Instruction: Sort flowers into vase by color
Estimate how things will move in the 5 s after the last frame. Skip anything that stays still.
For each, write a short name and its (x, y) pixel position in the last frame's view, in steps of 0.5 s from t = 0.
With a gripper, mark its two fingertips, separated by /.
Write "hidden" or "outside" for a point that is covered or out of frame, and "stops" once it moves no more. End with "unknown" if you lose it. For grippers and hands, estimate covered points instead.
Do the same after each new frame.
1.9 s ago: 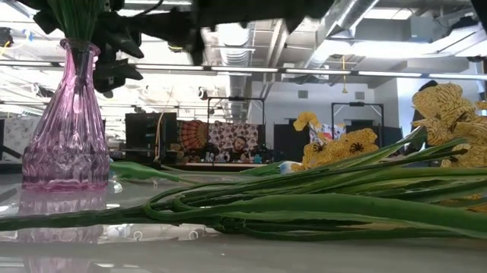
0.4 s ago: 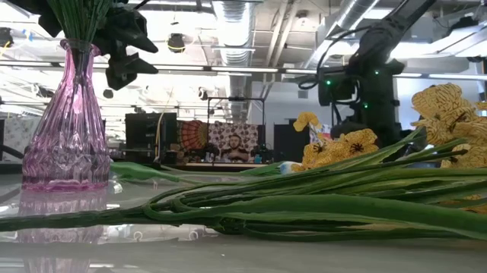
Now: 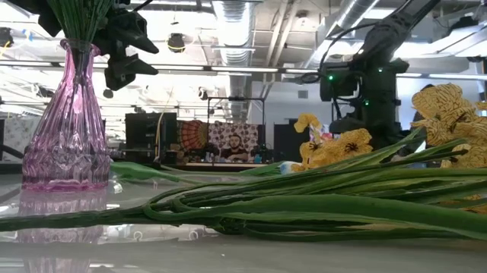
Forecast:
robot's left gripper: (157, 71)/(157, 52) (160, 54)/(157, 34) outside outside outside outside outside outside outside outside outside
robot's right gripper: (375, 181)/(375, 181) (337, 81)/(337, 81) outside outside outside outside outside outside outside outside outside

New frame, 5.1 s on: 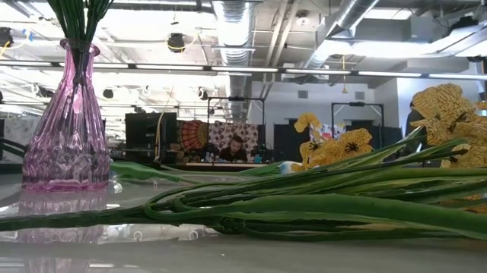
pink glass vase: (68, 125) (68, 125) (68, 125) (68, 125) (68, 125) (68, 125) (68, 125) (68, 125) (112, 133) stops
red flower bunch: (79, 23) (79, 23) (79, 23) (79, 23) (79, 23) (81, 23) (81, 23) (81, 23) (119, 27) stops

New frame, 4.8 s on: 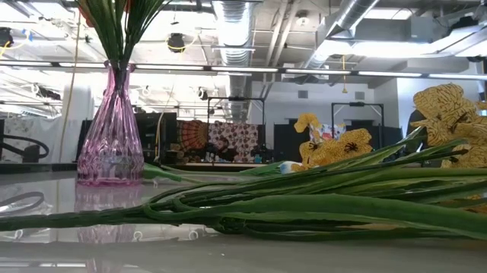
pink glass vase: (112, 133) (111, 133) (111, 133) (110, 133) (104, 132) (97, 132) (91, 132) stops
red flower bunch: (120, 27) (116, 26) (112, 25) (108, 24) stops

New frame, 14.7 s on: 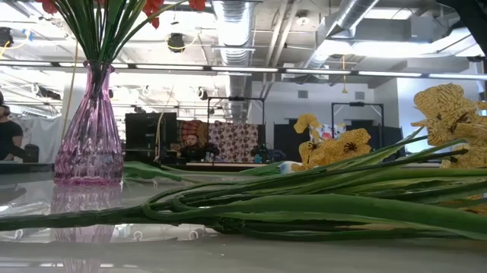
robot's left gripper: outside outside outside outside outside outside outside outside outside outside (129, 10)/(129, 10)

